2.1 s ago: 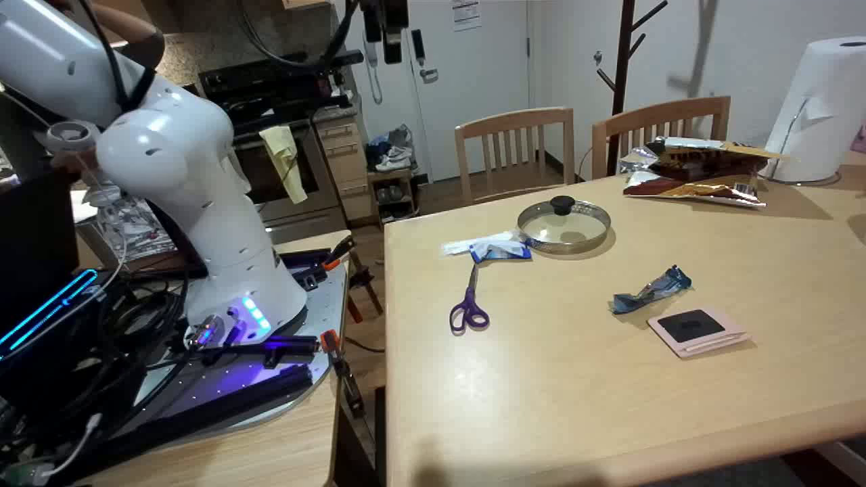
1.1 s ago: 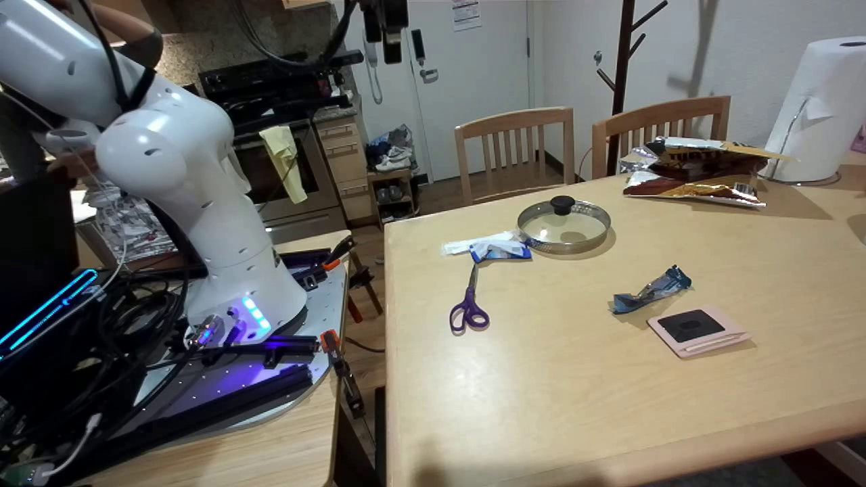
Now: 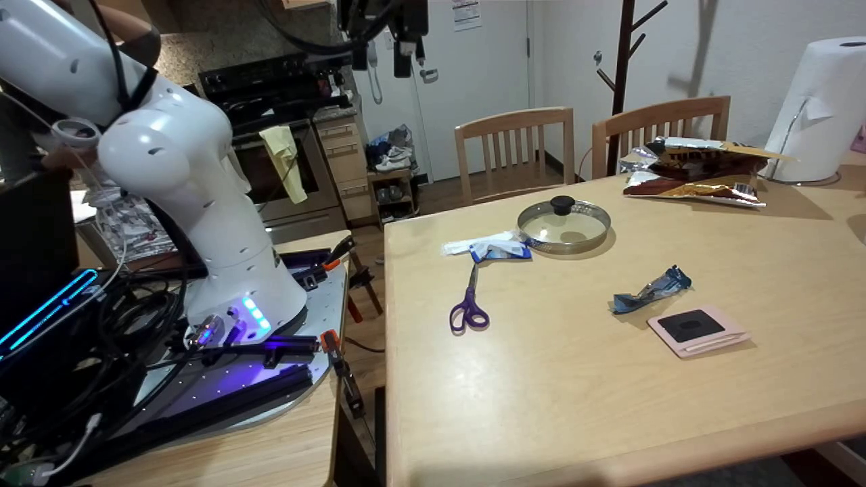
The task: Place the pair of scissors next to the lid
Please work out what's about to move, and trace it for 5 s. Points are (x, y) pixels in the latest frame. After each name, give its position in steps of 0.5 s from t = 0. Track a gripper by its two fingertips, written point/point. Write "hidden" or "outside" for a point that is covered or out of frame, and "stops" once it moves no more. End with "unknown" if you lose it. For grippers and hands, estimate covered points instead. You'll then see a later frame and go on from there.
gripper: (400, 77)/(362, 71) (420, 67)/(377, 70) (460, 99)/(407, 110) (464, 151)/(411, 151) (461, 179)/(409, 173) (454, 201)/(403, 192) (452, 216)/(402, 207) (465, 213)/(414, 207) (475, 245)/(424, 238) (481, 266)/(433, 257) (470, 287)/(425, 273)

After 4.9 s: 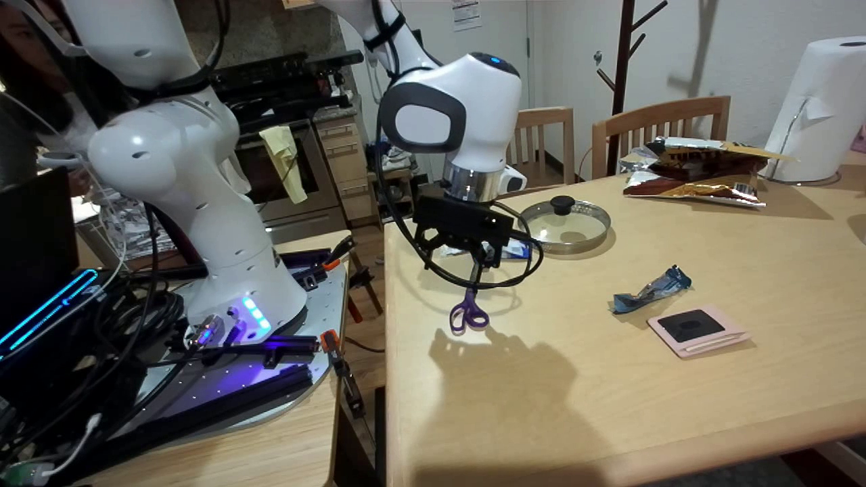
gripper: (475, 280)/(429, 268) (462, 297)/(419, 280) (479, 298)/(433, 286) (482, 299)/(436, 289) (485, 293)/(440, 284) (493, 301)/(448, 292) (483, 314)/(439, 302) (479, 320)/(438, 303) (479, 320)/(438, 303) (487, 315)/(443, 301) (489, 309)/(446, 297)

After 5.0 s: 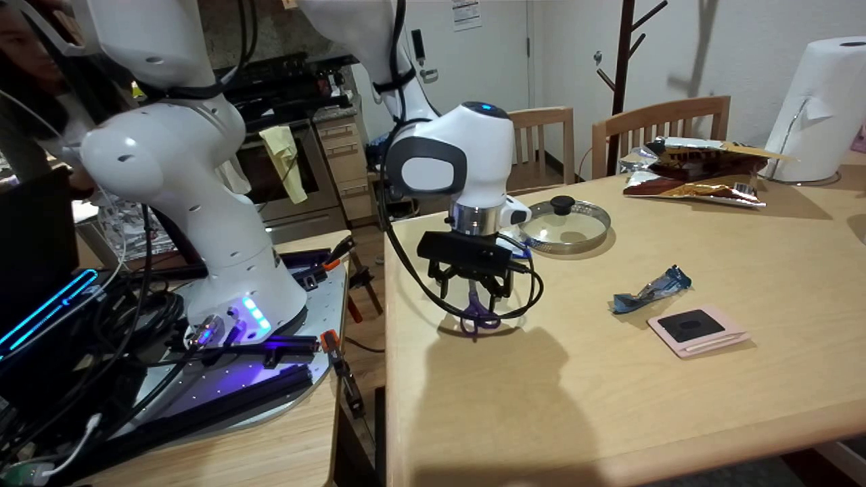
purple-handled scissors: (476, 303) (476, 303) (476, 303) (480, 301) (482, 300) (484, 299) (489, 298) stops
gripper: (489, 309)/(446, 297) (489, 304)/(446, 293) (481, 307)/(438, 294) (488, 298)/(445, 287) (486, 300)/(442, 292) (486, 301)/(442, 293) (498, 295)/(454, 296) (500, 296)/(456, 301) (506, 290)/(462, 296) (506, 286)/(464, 294) (500, 288)/(460, 301)

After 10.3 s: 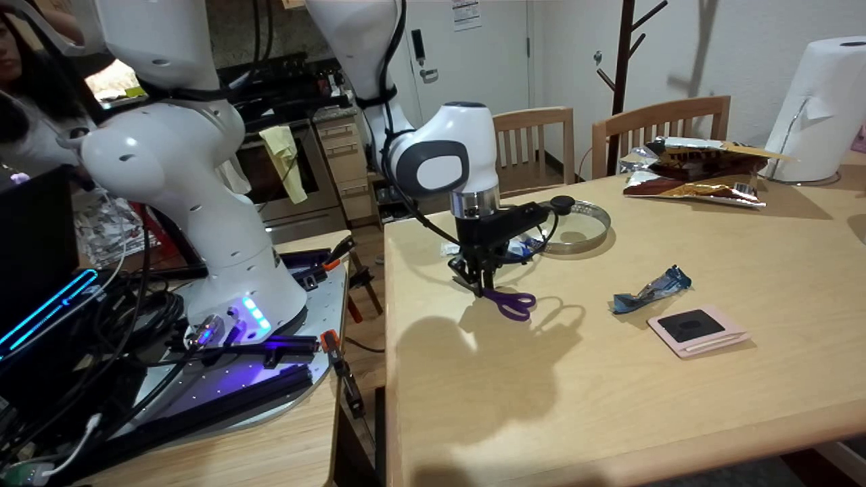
purple-handled scissors: (495, 296) (498, 285) (502, 273) (504, 261) (497, 247) (499, 241) (507, 251) (522, 265) (534, 274) stops
gripper: (488, 289)/(478, 295) (487, 290)/(479, 294) (497, 276)/(490, 280) (497, 254)/(488, 257) (495, 236)/(485, 236) (508, 228)/(499, 226) (520, 242)/(512, 237) (535, 258)/(531, 251) (549, 270)/(547, 262) (553, 279)/(551, 272) (554, 283)/(551, 276)

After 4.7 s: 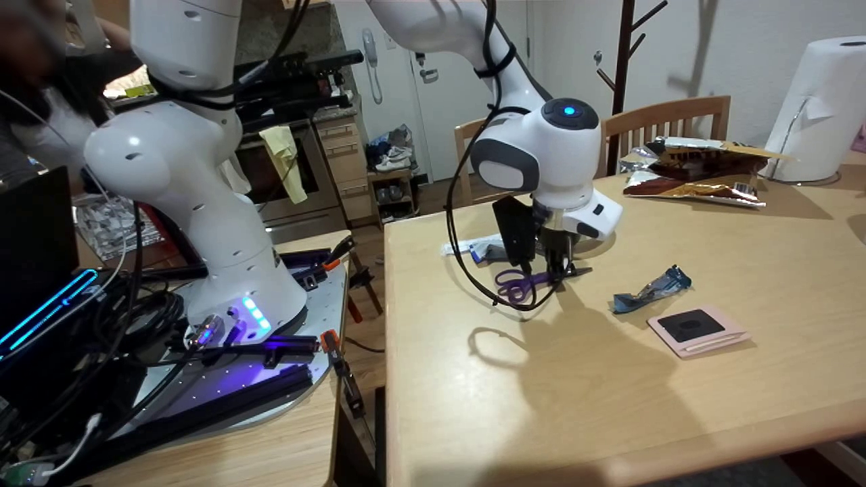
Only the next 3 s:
gripper: (554, 281)/(551, 274) (552, 282)/(549, 275) (551, 283)/(545, 277) (550, 282)/(532, 266) (556, 272)/(528, 249) (554, 249)/(522, 229) (506, 242)/(473, 221)

